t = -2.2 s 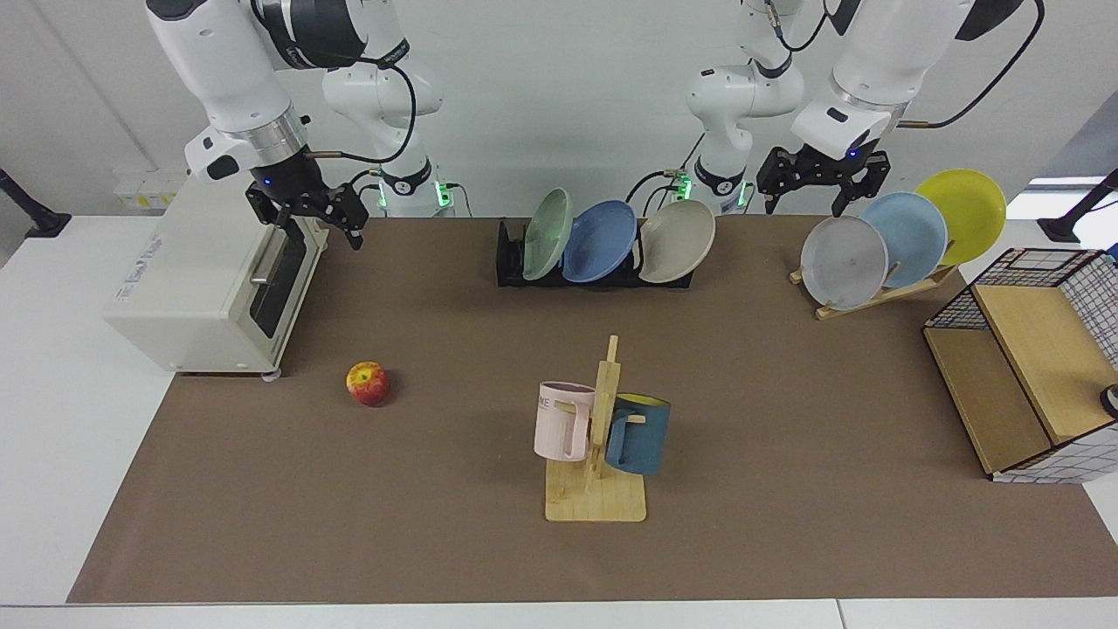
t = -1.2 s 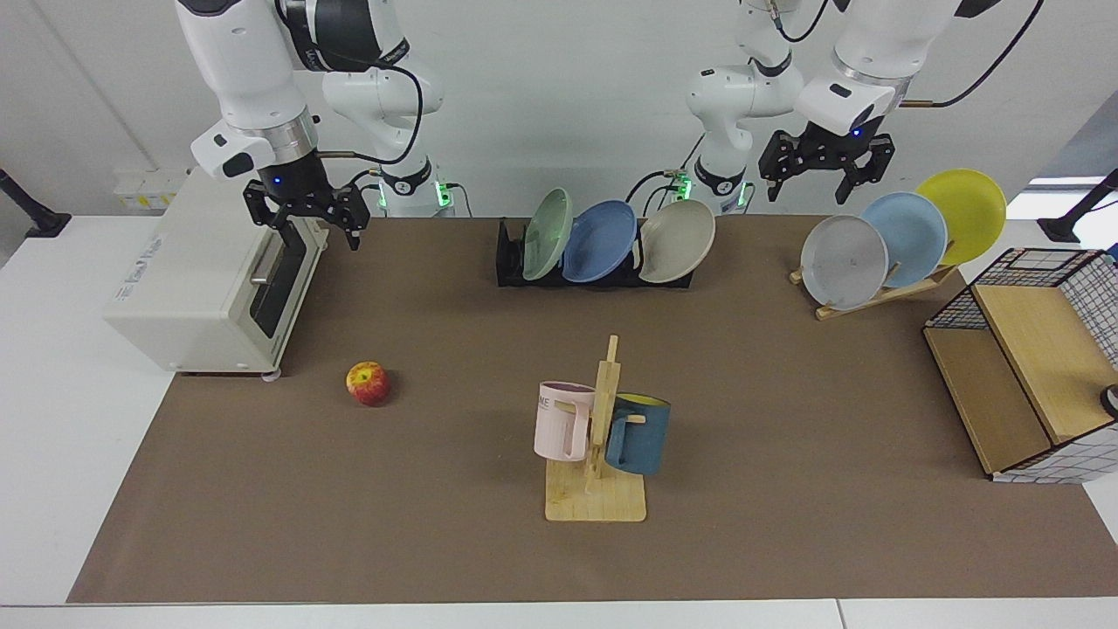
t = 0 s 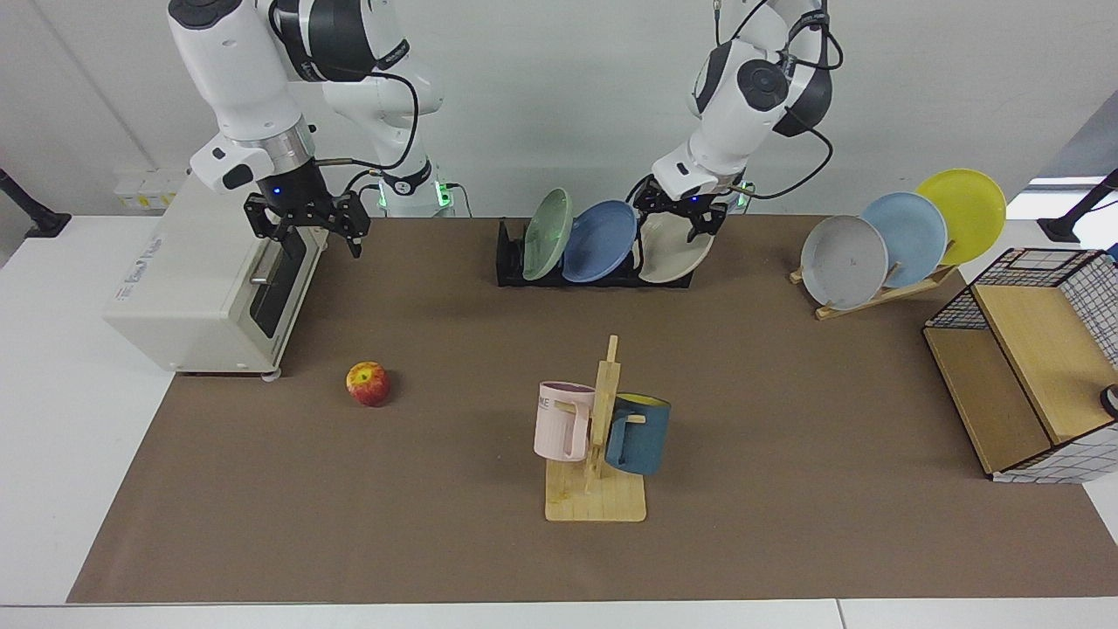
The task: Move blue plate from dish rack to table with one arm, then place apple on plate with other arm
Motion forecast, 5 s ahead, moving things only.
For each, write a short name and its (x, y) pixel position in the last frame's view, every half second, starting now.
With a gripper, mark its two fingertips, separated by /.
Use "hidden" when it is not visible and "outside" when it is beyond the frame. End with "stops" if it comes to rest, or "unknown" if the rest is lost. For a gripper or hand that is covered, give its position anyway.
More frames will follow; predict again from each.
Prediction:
blue plate: (599, 241) (599, 241) (597, 242) (608, 249) (639, 277) (627, 319) (614, 339) (599, 349) (590, 353) stops
red apple: (367, 383) (367, 383) (367, 383) (367, 383) (367, 383) (367, 383) (367, 385) (356, 385) (379, 371) (477, 350) (570, 339)
robot's left gripper: (638, 225)/(682, 240) (599, 230)/(639, 245) (599, 232)/(621, 241) (621, 243)/(627, 245) (659, 262)/(666, 264) (643, 322)/(648, 324) (635, 343)/(640, 345) (615, 340)/(641, 351) (617, 329)/(653, 344) (686, 268)/(737, 279) (740, 239)/(800, 245)
robot's right gripper: (298, 261)/(357, 260) (314, 345)/(369, 344) (336, 390)/(386, 388) (348, 391)/(396, 390) (348, 390)/(396, 388) (348, 389)/(396, 387) (354, 390)/(391, 388) (341, 396)/(381, 395) (345, 372)/(389, 371) (450, 360)/(493, 356) (570, 345)/(609, 342)

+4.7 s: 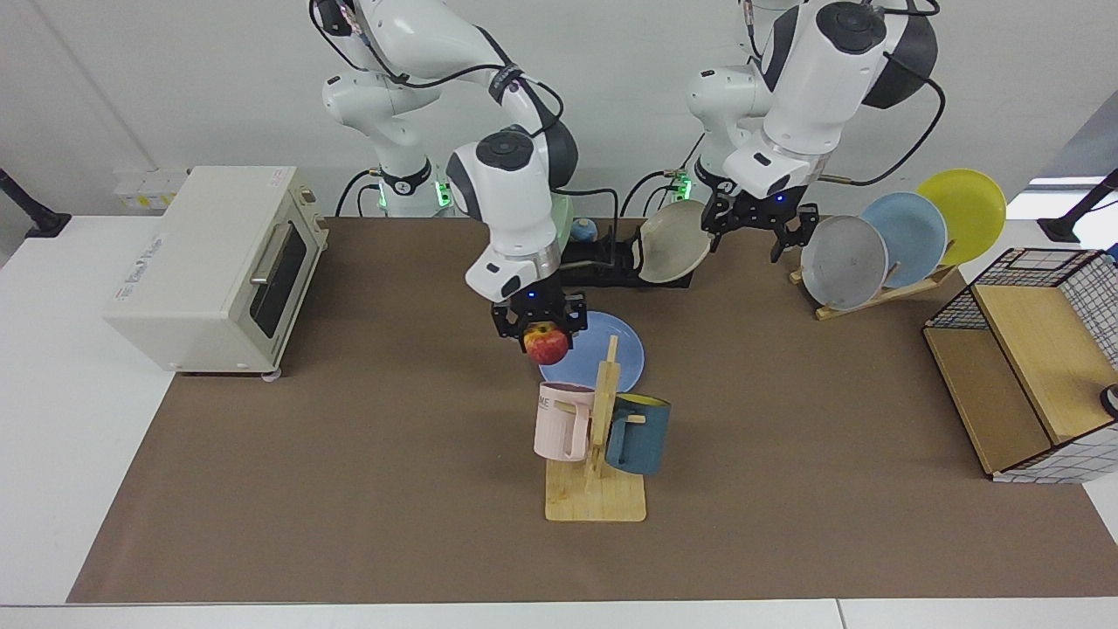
red apple: (545, 342) (595, 336) stops
robot's left gripper: (710, 253)/(766, 262) (749, 241)/(812, 247) (758, 238)/(821, 243) (784, 218)/(847, 221) (781, 211)/(844, 213) (792, 206)/(854, 207) stops
robot's right gripper: (521, 352)/(562, 348) (580, 342)/(617, 340) (571, 344)/(606, 344) (573, 347)/(609, 346) (567, 346)/(612, 345) (536, 353)/(584, 356) (409, 313)/(464, 316) (303, 276)/(360, 278) (306, 276)/(363, 278) (275, 252)/(333, 257) (272, 252)/(332, 256)

